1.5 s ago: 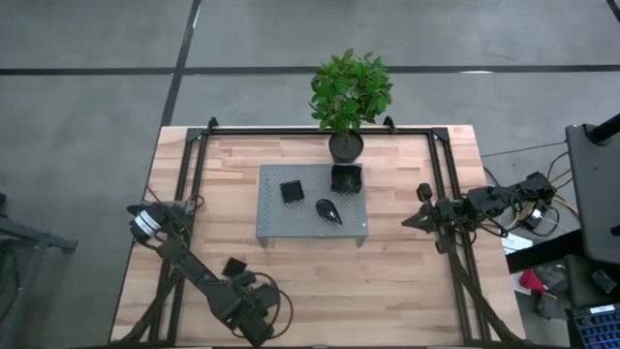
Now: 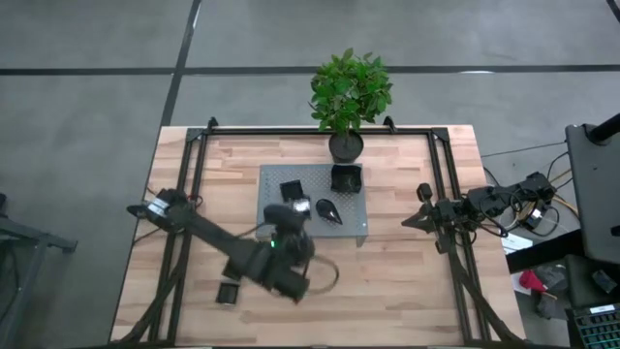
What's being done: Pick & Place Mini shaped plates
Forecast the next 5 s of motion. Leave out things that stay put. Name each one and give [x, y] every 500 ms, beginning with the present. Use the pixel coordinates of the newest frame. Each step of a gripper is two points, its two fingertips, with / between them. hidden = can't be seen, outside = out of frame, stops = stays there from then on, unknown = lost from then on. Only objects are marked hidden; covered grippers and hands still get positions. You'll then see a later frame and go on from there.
small black square plate: [302, 207] [298, 199] [294, 193] stops
robot's left gripper: [304, 217]/[304, 217] [295, 197]/[295, 197] [295, 195]/[295, 195] [295, 194]/[295, 194] [297, 196]/[297, 196] [296, 194]/[296, 194] [295, 191]/[297, 197] [295, 214]/[298, 221] [280, 267]/[281, 275] [246, 307]/[247, 315] [235, 315]/[234, 322]

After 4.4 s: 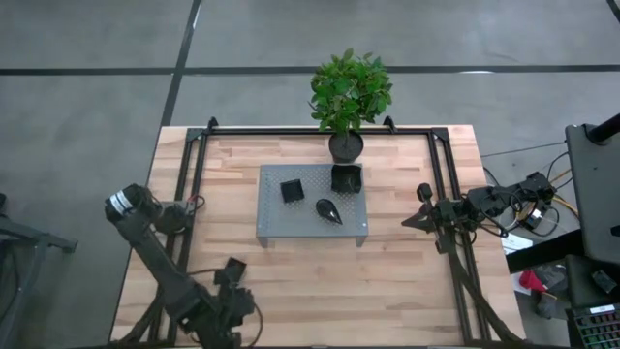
small black square plate: [228, 293] [228, 293] [228, 293] [228, 293] [228, 293] [236, 298] [274, 293] [297, 236] [297, 193] [291, 183] [291, 185]
robot's left gripper: [249, 302]/[250, 310] [239, 315]/[239, 322] [229, 309]/[229, 315] [227, 303]/[227, 309] [227, 300]/[227, 305] [235, 313]/[235, 313] [271, 308]/[271, 308] [297, 245]/[297, 245] [297, 194]/[297, 194] [294, 188]/[294, 188] [294, 190]/[294, 190]

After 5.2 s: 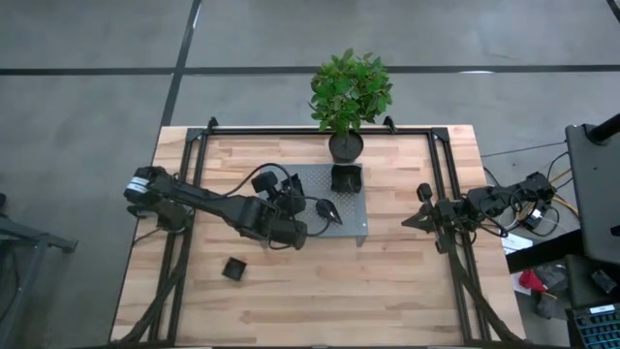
small black square plate: [233, 269] [233, 269] hidden hidden hidden hidden [233, 269] [233, 269] [233, 269] [246, 280] [274, 283]
robot's left gripper: [294, 190]/[294, 190] [292, 188]/[295, 193] [291, 223]/[293, 228] [283, 253]/[284, 259] [257, 275]/[258, 281] [237, 280]/[237, 286] [230, 278]/[231, 283] [230, 276]/[230, 281] [231, 280]/[231, 280] [241, 292]/[241, 292] [268, 292]/[268, 292]

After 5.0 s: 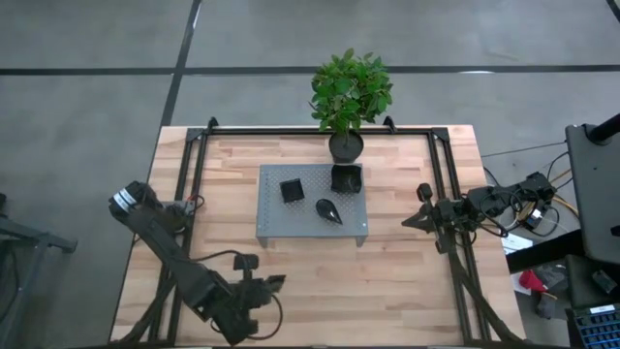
small black square plate: [274, 283] [284, 253] [294, 223] [300, 198] [298, 189] [294, 188] stops
robot's left gripper: [268, 292]/[268, 292] [286, 268]/[286, 268] [290, 232]/[290, 232] [298, 205]/[298, 205] [297, 198]/[297, 198] [293, 196]/[293, 196] [290, 192]/[290, 192] [290, 193]/[290, 194] [288, 192]/[292, 198] [289, 218]/[292, 222] [298, 256]/[298, 256]

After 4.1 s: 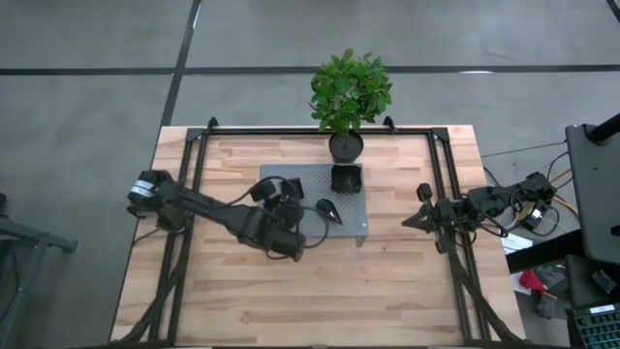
robot's left gripper: [288, 195]/[292, 202] [290, 225]/[290, 227] [297, 262]/[297, 262] [258, 212]/[258, 212] [250, 218]/[250, 218] [239, 220]/[239, 220] stops

